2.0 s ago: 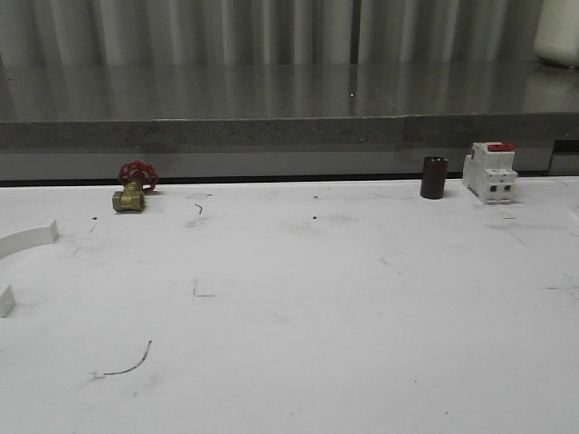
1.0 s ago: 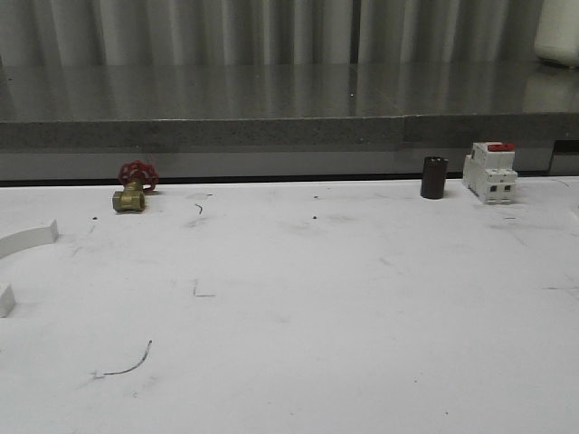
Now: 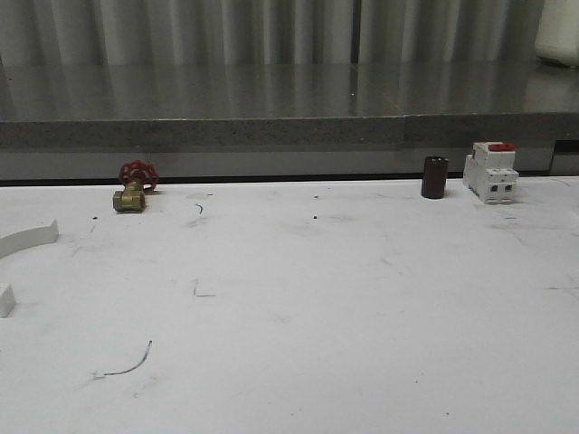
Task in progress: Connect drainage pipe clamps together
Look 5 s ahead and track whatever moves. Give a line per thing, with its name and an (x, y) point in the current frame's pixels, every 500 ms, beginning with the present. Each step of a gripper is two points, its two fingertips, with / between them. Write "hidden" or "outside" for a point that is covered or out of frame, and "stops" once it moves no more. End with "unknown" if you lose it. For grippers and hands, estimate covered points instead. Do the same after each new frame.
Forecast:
white half-ring pipe clamp: (7, 267) (7, 267) (7, 267) (7, 267) (7, 267) (7, 267) (7, 267) (7, 267) (10, 266) (43, 263) (121, 254)
robot's left gripper: outside outside outside outside outside outside outside outside outside outside/(11, 260) (154, 213)/(170, 214)

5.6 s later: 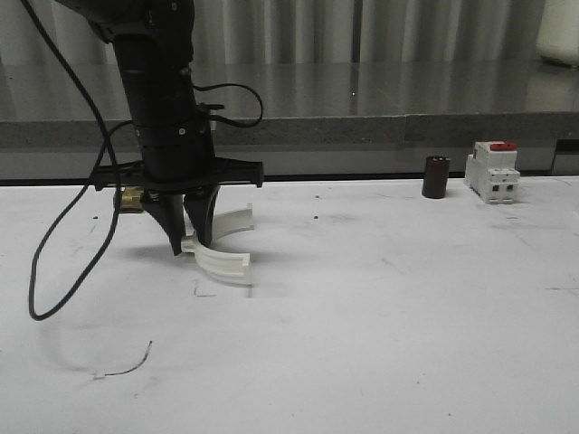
white half-ring pipe clamp: (218, 244) (220, 250) (221, 256) stops
robot's left gripper: (188, 255)/(205, 256) (185, 255)/(211, 256) (183, 205)/(218, 206) (154, 127)/(157, 127) outside outside outside outside stops

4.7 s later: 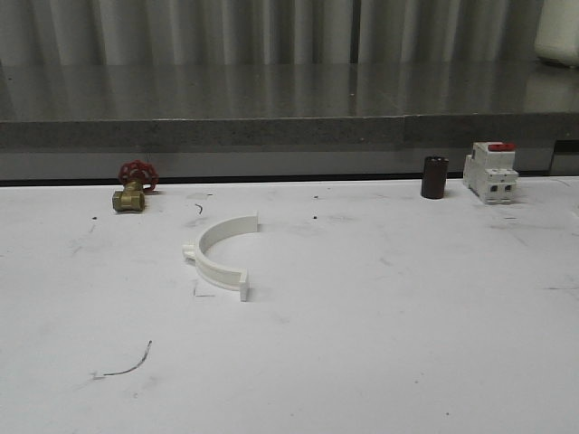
white half-ring pipe clamp: hidden hidden hidden hidden hidden (577, 213) (577, 149) (510, 98) (359, 139) (299, 200) (298, 236)
robot's right gripper: outside outside outside outside outside outside outside outside (378, 153)/(401, 156) (314, 213)/(337, 216) (317, 244)/(338, 247)

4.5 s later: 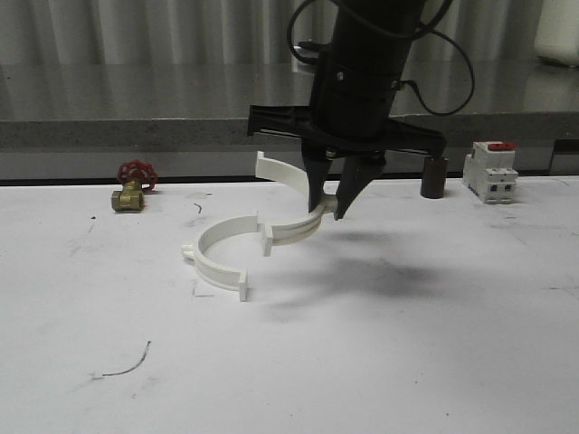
white half-ring pipe clamp: (296, 203) (298, 238) (295, 243) (292, 248) (289, 250) (288, 248) (287, 248) (287, 248) (286, 257) stops
robot's right gripper: (315, 214)/(337, 217) (316, 244)/(337, 247) (310, 262)/(331, 265) (309, 262)/(330, 265) (306, 259)/(327, 263) (306, 259)/(326, 263) (305, 259)/(326, 263) (305, 259)/(326, 263) (298, 256)/(329, 263) (299, 256)/(330, 263) (316, 167)/(344, 173)

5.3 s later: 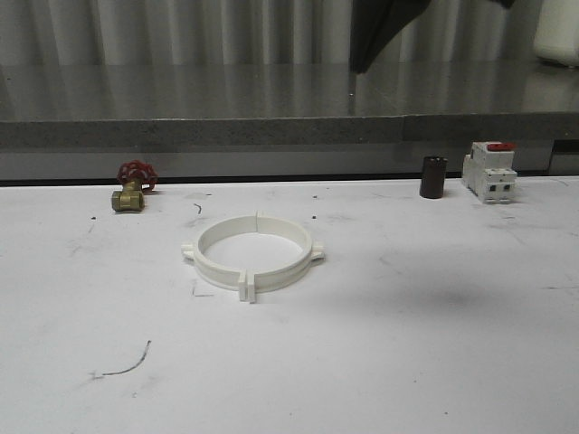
robot's right gripper: (357, 72)/(357, 72) outside outside outside outside stops

